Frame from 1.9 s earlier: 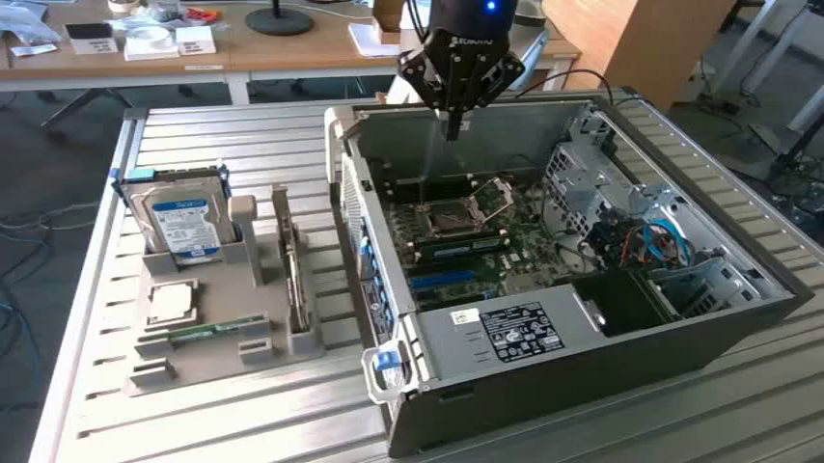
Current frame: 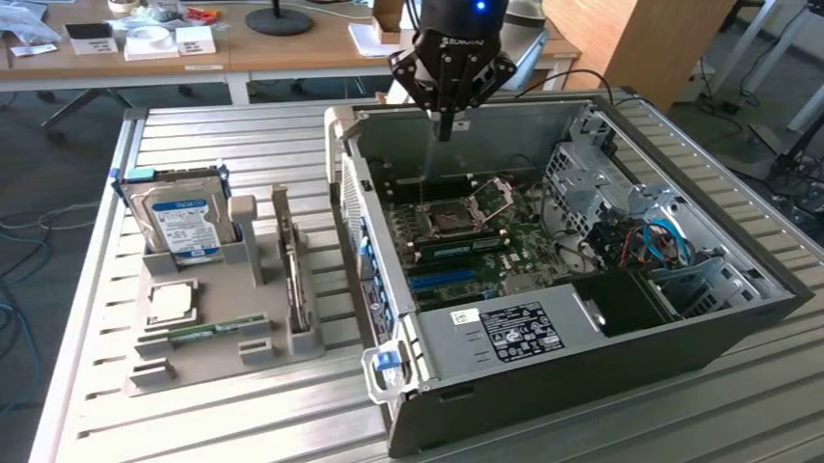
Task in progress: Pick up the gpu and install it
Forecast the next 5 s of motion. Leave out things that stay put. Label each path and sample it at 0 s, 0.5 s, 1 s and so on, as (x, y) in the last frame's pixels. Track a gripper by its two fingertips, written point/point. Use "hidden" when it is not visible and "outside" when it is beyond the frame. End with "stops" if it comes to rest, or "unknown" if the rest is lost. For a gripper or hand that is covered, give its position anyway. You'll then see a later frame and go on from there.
gripper: (439, 138)/(439, 138) (433, 138)/(433, 138) (425, 139)/(425, 139) (418, 140)/(418, 140) (411, 141)/(411, 141) (403, 142)/(403, 142) (394, 143)/(394, 143) (384, 144)/(384, 144) (373, 145)/(373, 145) (362, 146)/(362, 146) (351, 147)/(351, 147)

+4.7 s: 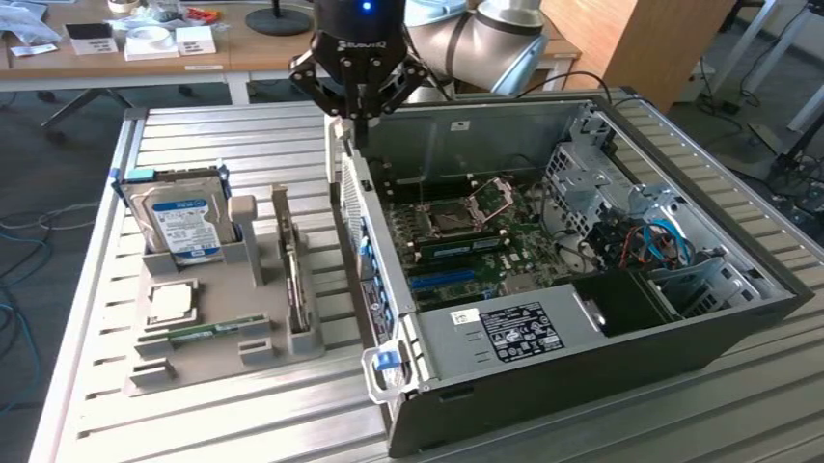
gripper: (358, 146)/(357, 146) (347, 147)/(346, 147) (336, 149)/(336, 149) (325, 150)/(325, 150) (314, 151)/(314, 151) (302, 152)/(301, 152) (290, 153)/(290, 153) (279, 154)/(279, 154) (276, 155)/(275, 155) (276, 155)/(275, 155) (277, 161)/(276, 161)

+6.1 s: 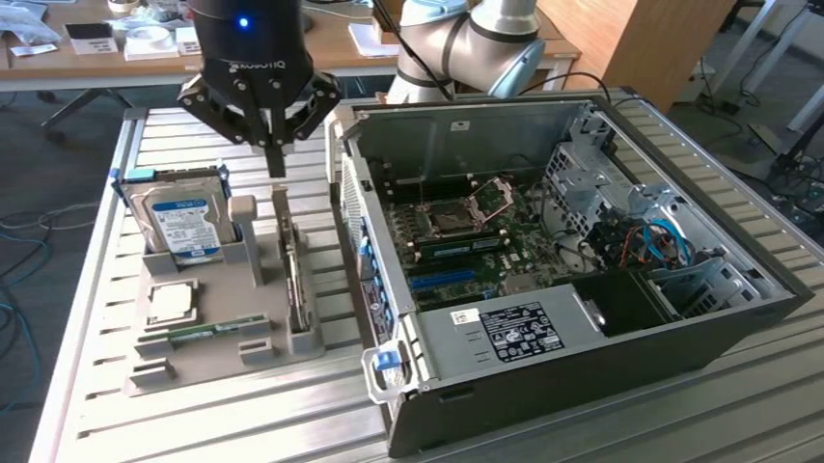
gripper: (279, 177)/(278, 177) (279, 183)/(279, 183) (280, 185)/(280, 185) (280, 185)/(280, 185) (280, 185)/(280, 185) (280, 185)/(280, 185) (289, 184)/(271, 185) (298, 183)/(261, 185) (300, 184)/(259, 188) (300, 191)/(261, 194) (301, 198)/(262, 201)

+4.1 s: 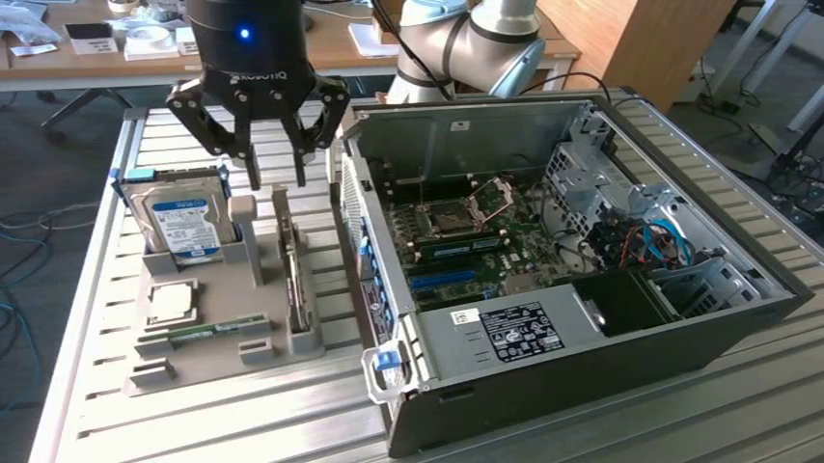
gripper: (300, 186)/(260, 189) (301, 192)/(261, 196) (301, 199)/(263, 202) (302, 205)/(264, 209) (302, 210)/(264, 214) (301, 217)/(264, 220) (301, 222)/(264, 226) (301, 227)/(265, 231) (302, 233)/(266, 237) stops

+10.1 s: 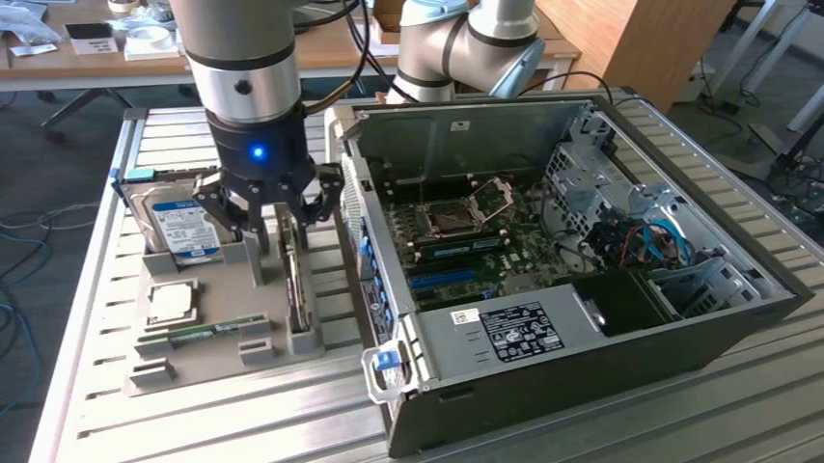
gripper: (304, 246)/(269, 250) (304, 249)/(270, 253) (304, 250)/(270, 254) (305, 254)/(271, 259) (305, 259)/(272, 263) (306, 264)/(273, 268) (306, 267)/(274, 271) (307, 270)/(274, 274) stops

